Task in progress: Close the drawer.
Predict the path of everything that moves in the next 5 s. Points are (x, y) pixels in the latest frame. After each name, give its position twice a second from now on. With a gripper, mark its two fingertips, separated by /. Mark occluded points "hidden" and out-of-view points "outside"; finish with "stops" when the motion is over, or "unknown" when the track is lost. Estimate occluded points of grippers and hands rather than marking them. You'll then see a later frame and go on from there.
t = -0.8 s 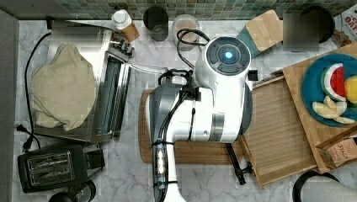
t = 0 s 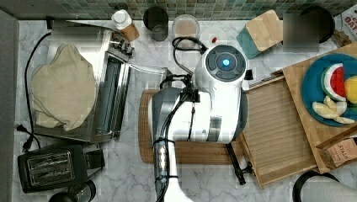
wooden drawer with black handle: (272, 131) (272, 131) (272, 131) (272, 131) (273, 130) (274, 130) (276, 129) (281, 127) (286, 126) (304, 119) (319, 114)
robot gripper: (219, 92)/(216, 106) (215, 104)/(214, 117) (212, 116)/(212, 128) (208, 128)/(209, 140) (214, 131)/(216, 142) (223, 132)/(225, 142) (230, 133)/(233, 142) (235, 134)/(239, 143) (241, 134)/(244, 143) (260, 128)/(264, 137) (277, 121)/(281, 130)

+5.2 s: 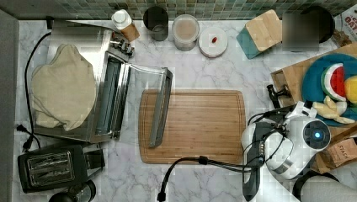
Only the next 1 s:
robot gripper: (281, 119)/(284, 128) (286, 117)/(289, 126) (290, 116)/(293, 124)

